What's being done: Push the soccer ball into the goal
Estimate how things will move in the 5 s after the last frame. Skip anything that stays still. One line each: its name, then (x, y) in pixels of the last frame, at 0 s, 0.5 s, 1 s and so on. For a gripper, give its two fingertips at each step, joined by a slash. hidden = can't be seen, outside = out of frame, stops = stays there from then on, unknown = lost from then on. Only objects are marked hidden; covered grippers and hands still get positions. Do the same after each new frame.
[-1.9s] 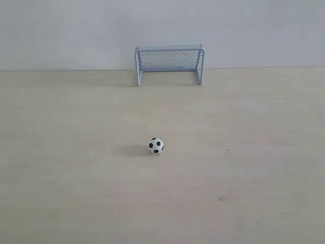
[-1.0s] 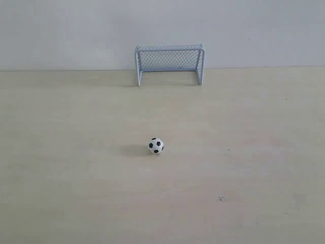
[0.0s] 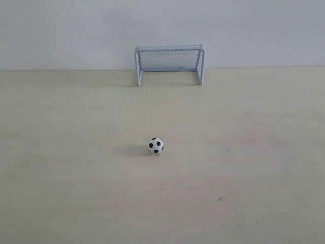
robot's right gripper: outside outside outside outside outside (257, 59)/(257, 59) (240, 49)/(240, 49) (226, 50)/(226, 50) (208, 71)/(208, 71) (197, 85)/(197, 85) (179, 98)/(179, 98)

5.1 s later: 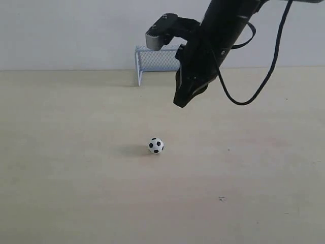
robot's right gripper: (178, 103)/(178, 103) (165, 125)/(165, 125) (155, 155)/(155, 155) (152, 160)/(152, 160) (154, 168)/(154, 168) (150, 159)/(150, 159) (152, 158)/(152, 158) (153, 159)/(153, 159) (153, 163)/(153, 163) (149, 163)/(149, 163) (153, 160)/(153, 160)

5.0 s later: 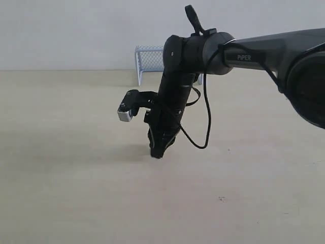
black and white soccer ball: hidden hidden (171, 110) (166, 125) (156, 164) (146, 197) hidden hidden hidden hidden hidden
robot's right gripper: (153, 160)/(153, 160) (160, 155)/(160, 155) (163, 138)/(163, 138) (184, 109)/(184, 109) (199, 92)/(199, 92) (231, 78)/(231, 78) (261, 62)/(261, 62) (295, 17)/(295, 17) (304, 21)/(304, 21) (316, 17)/(316, 17) outside

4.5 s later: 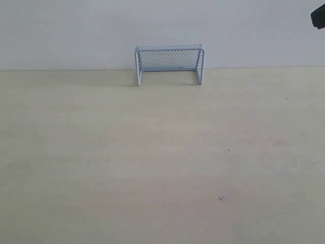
robot's right gripper: (316, 17)/(316, 17) outside outside outside outside outside outside outside outside outside outside

